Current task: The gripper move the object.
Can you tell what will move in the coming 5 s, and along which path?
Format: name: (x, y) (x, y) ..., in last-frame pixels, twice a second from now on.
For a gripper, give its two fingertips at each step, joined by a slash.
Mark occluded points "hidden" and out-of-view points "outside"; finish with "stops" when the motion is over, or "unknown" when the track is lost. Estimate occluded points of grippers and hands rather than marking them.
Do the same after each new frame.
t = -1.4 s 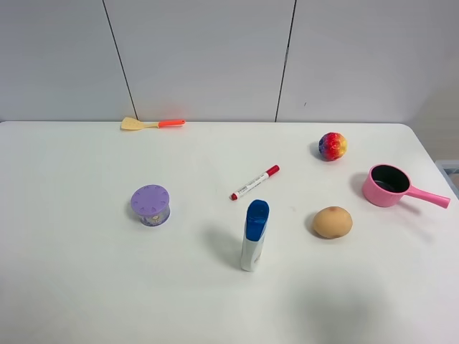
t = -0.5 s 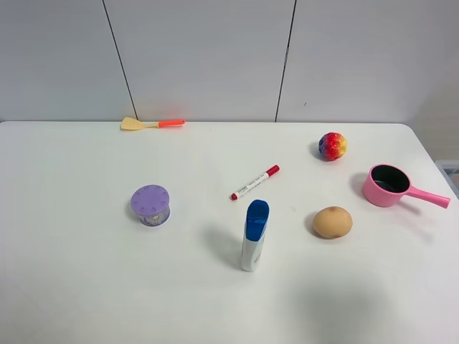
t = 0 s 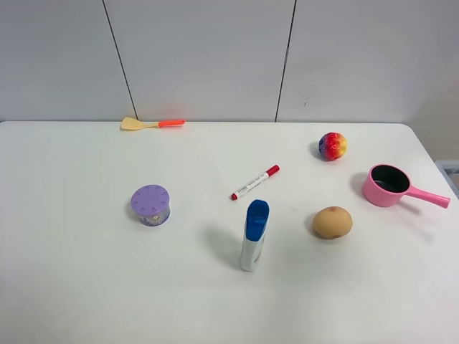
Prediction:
tan potato: (332, 222) (332, 222) (332, 222) (332, 222) (332, 222) (332, 222) (334, 223) (337, 221) (341, 217) (346, 203) (311, 114)
black robot gripper: outside outside outside (342, 187)/(390, 165) (329, 208)/(373, 186) (320, 220)/(363, 200) (316, 232)/(357, 210) (316, 230)/(359, 213) (319, 224)/(363, 212) (323, 208)/(368, 202) (291, 127)/(338, 123)

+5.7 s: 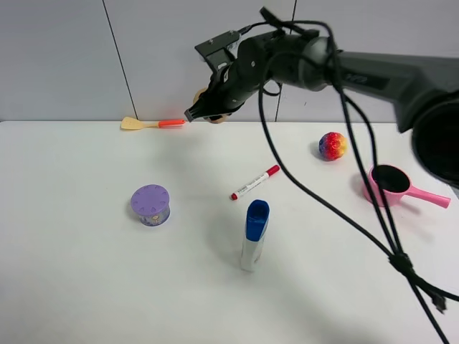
tan potato: (212, 105) (211, 148) (209, 153) stops
black robot gripper: (189, 121)/(229, 114) (191, 161)/(227, 150) (203, 166)/(241, 145) (207, 146)/(248, 127) (276, 100)/(328, 84) (391, 81)/(425, 70) (455, 106)/(458, 97) outside outside outside outside

